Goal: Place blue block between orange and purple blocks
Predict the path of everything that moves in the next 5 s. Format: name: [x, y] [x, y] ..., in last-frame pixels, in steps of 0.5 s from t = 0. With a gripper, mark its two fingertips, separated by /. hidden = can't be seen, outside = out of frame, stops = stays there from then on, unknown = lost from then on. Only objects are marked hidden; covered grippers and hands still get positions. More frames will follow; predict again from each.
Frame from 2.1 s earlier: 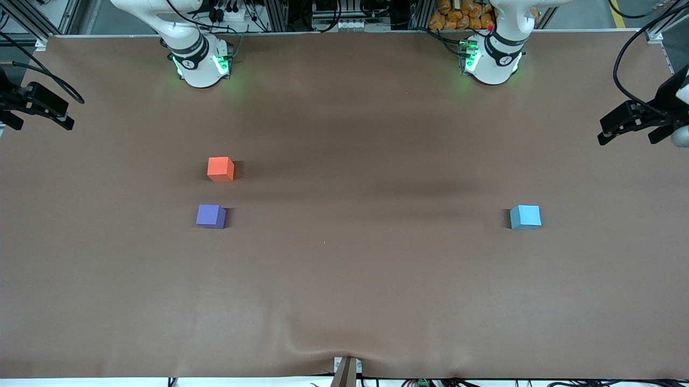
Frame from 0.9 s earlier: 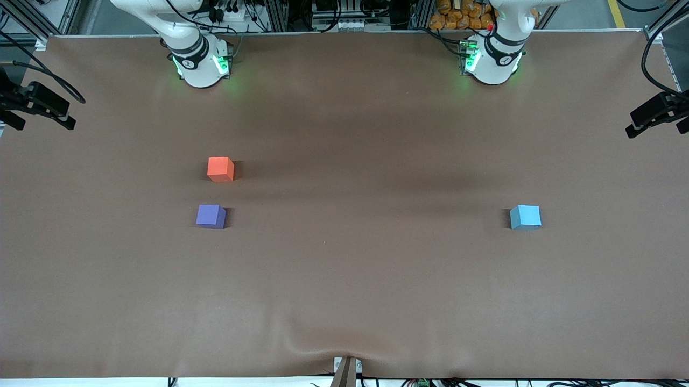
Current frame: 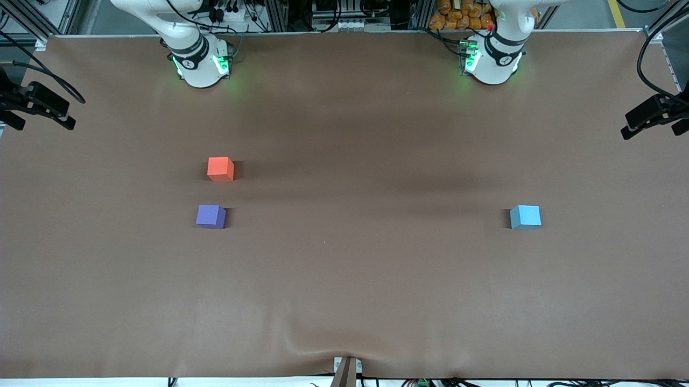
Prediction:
robot's left gripper: [626, 136]/[673, 131] [624, 137]/[671, 133] [617, 152]/[662, 148] [615, 160]/[659, 156] [610, 171]/[653, 167] [605, 190]/[645, 186] [596, 207]/[635, 203] [592, 213]/[630, 209] [588, 216]/[625, 212] [580, 219]/[617, 215] [570, 219]/[607, 217]

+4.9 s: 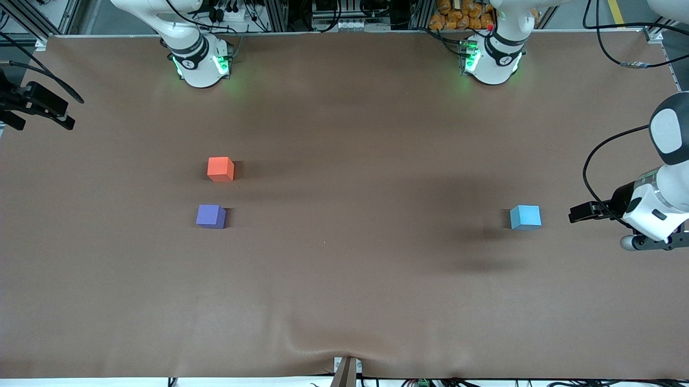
light blue block: [525, 217] [525, 217] [525, 217] [525, 217] [525, 217] [525, 217] [525, 217] [525, 217] hidden [364, 216] [322, 204]
robot's left gripper: [573, 219]/[609, 216] [564, 220]/[600, 217] [566, 220]/[601, 217] [557, 223]/[590, 220] [526, 217]/[557, 215] [516, 217]/[545, 216] [512, 218]/[540, 218] [509, 219]/[527, 219] [437, 224]/[457, 227] [342, 207]/[360, 214] [301, 194]/[317, 202]
robot's right gripper: [25, 126]/[71, 126] [26, 126]/[71, 126] [26, 126]/[71, 126] [26, 126]/[71, 126] [26, 126]/[71, 126] [26, 126]/[71, 126] [25, 126]/[71, 126] [26, 126]/[71, 126] [25, 126]/[71, 126] [29, 130]/[74, 130] [69, 154]/[109, 153]

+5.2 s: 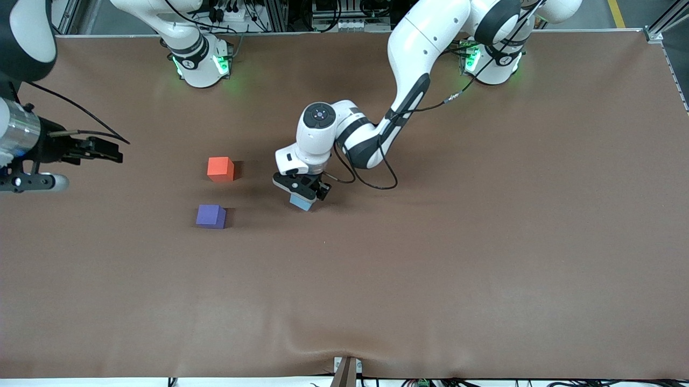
light blue block: [303, 199] [294, 198] [294, 198] [294, 198] [294, 198] [294, 198] [294, 198] [292, 199] [265, 198] [231, 193] [212, 188]
robot's left gripper: [293, 188]/[312, 198] [290, 179]/[320, 189] [435, 228]/[476, 221] [581, 201]/[626, 190] [603, 154]/[646, 146] [612, 151]/[656, 144] [616, 150]/[661, 143] [618, 149]/[663, 142] [608, 157]/[653, 150] [601, 158]/[646, 152] [600, 158]/[644, 152]
robot's right gripper: [81, 161]/[120, 159] [107, 184]/[144, 181] [175, 196]/[209, 195] [248, 197]/[279, 193] [273, 195]/[302, 191] [279, 197]/[307, 194] [278, 198]/[307, 196] [284, 200]/[301, 199] [251, 198]/[271, 198] [214, 192]/[233, 194] [198, 184]/[217, 187]

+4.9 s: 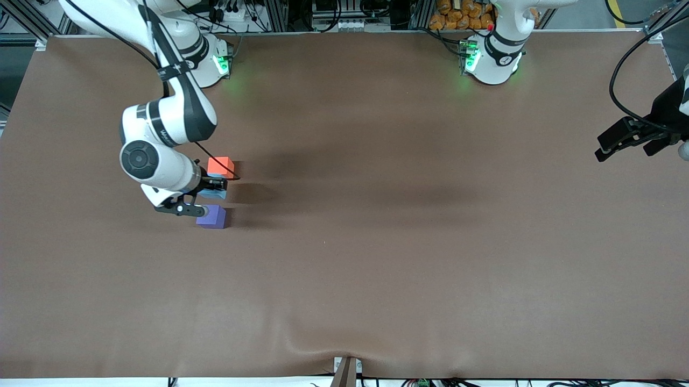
robot's left gripper: [600, 158]/[645, 152] [599, 158]/[644, 152] [594, 158]/[638, 152] [593, 158]/[637, 153] [592, 158]/[636, 153] [592, 158]/[637, 153] [592, 160]/[636, 155] [591, 160]/[636, 155] [591, 162]/[636, 157] [590, 165]/[634, 160] [580, 164]/[624, 160]
robot's right gripper: [202, 185]/[221, 187] [197, 185]/[216, 188] [200, 186]/[218, 188] [203, 187]/[220, 190] [206, 190]/[223, 193] [207, 191]/[224, 193] [198, 189]/[225, 193] [169, 197]/[201, 202] [117, 208]/[153, 216] [37, 187]/[76, 196] [3, 136]/[49, 142]

